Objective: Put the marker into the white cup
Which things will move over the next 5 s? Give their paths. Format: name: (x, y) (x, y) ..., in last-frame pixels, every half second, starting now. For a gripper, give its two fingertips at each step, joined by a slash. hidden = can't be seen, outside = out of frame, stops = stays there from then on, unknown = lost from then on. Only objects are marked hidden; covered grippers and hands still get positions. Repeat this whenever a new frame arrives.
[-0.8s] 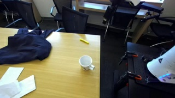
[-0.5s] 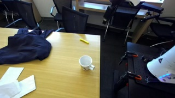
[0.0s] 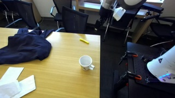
yellow marker: (84, 41) (84, 41) (84, 41) (84, 41) (84, 41) (82, 41) (84, 42) (85, 43) (83, 43) (82, 47) (81, 50)
gripper: (101, 26)/(96, 31) (90, 33)/(86, 38) (87, 34)/(82, 38) (86, 37)/(82, 40) (84, 39)/(83, 41) (81, 40)/(80, 41) (81, 40)/(81, 41) (83, 42)/(83, 43) (81, 43)/(81, 44) (80, 46)/(82, 46) (81, 49)/(83, 48)

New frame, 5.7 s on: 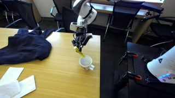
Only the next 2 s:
yellow marker: (80, 52) (82, 57) (84, 62) (85, 64) (85, 64)
gripper: (77, 52)/(80, 52) (79, 56)/(81, 56) (81, 58)/(86, 57) (78, 54)/(89, 52) (78, 53)/(89, 51)

